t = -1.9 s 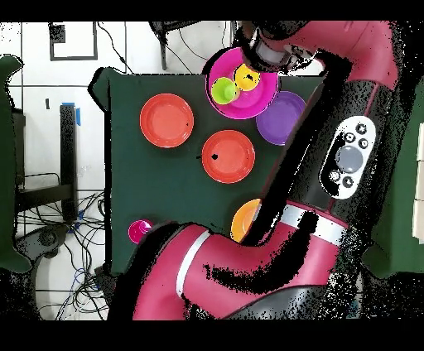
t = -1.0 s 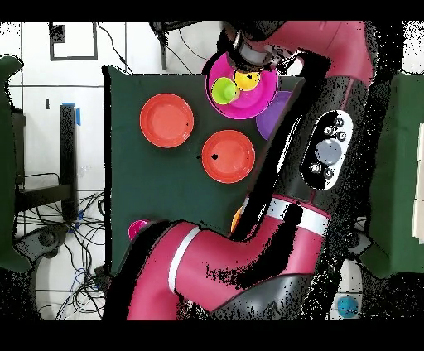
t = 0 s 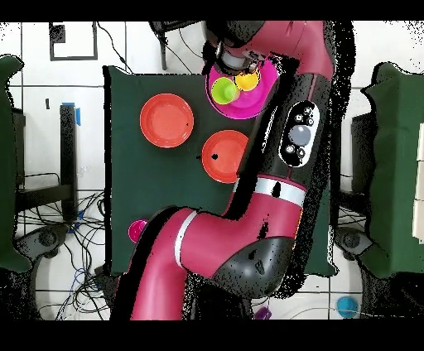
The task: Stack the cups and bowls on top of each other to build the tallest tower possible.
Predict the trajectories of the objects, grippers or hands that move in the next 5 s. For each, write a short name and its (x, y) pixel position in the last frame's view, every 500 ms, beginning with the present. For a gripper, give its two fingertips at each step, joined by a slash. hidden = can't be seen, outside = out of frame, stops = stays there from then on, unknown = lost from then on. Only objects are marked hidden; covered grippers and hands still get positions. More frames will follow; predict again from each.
gripper: (228, 65)/(242, 70) (226, 66)/(240, 71) (228, 65)/(242, 70) (230, 64)/(244, 69) (228, 64)/(242, 69) (229, 64)/(242, 70) (237, 64)/(250, 70) (245, 62)/(258, 68) (245, 60)/(258, 67) (245, 59)/(258, 66) (245, 54)/(258, 61)

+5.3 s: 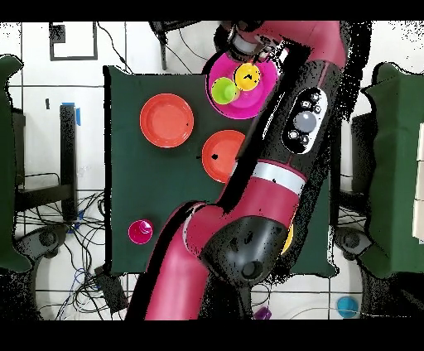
gripper: (239, 52)/(253, 59) (225, 58)/(239, 65) (231, 59)/(245, 67) (244, 64)/(258, 72) (247, 74)/(260, 81) (248, 79)/(261, 87) (249, 76)/(263, 85) (247, 70)/(261, 79) (247, 68)/(262, 76) (243, 69)/(258, 77) (238, 70)/(252, 78)

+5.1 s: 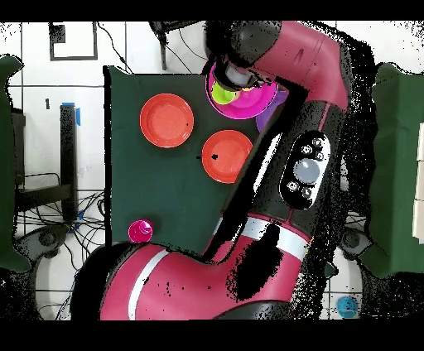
gripper: (238, 71)/(252, 78) (237, 71)/(251, 78) (234, 74)/(248, 81) (229, 75)/(243, 81) (224, 74)/(238, 79) (222, 75)/(236, 79) (222, 78)/(235, 83) (221, 77)/(234, 82) (225, 79)/(238, 84) (233, 72)/(247, 78) (239, 69)/(253, 75)

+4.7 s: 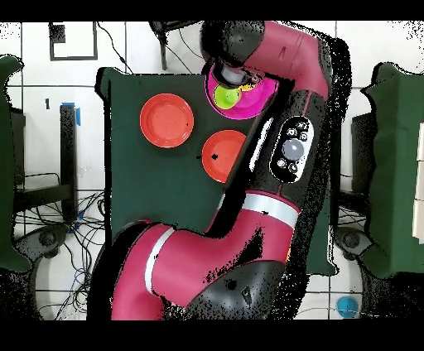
gripper: (233, 72)/(247, 78) (239, 69)/(253, 75) (242, 70)/(256, 77) (254, 71)/(270, 80) (277, 83)/(293, 95) (287, 113)/(303, 126) (285, 133)/(298, 146) (282, 151)/(294, 163) (276, 170)/(287, 182) (277, 188)/(288, 199) (274, 204)/(284, 214)

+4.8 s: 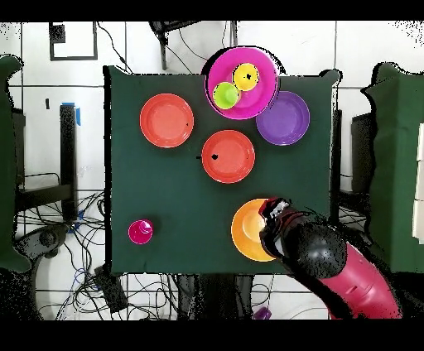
gripper: (274, 202)/(285, 212) (277, 220)/(288, 230) (286, 241)/(297, 250) (275, 253)/(287, 260) (260, 257)/(272, 262) (246, 260)/(258, 264) (241, 259)/(253, 263) (242, 260)/(253, 264) (245, 257)/(256, 261) stops

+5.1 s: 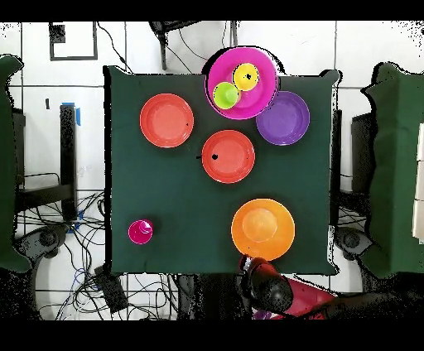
large yellow-orange bowl: (263, 230) (267, 223) (272, 218) (274, 214) (270, 215) (266, 215) stops
gripper: (246, 254)/(257, 259) (256, 250)/(267, 255) (269, 249)/(281, 255) (273, 244)/(285, 249) (263, 242)/(275, 247) (245, 242)/(256, 246) (243, 250)/(254, 254) (248, 249)/(259, 254) (255, 250)/(267, 255) (257, 250)/(269, 255) (246, 245)/(258, 249)

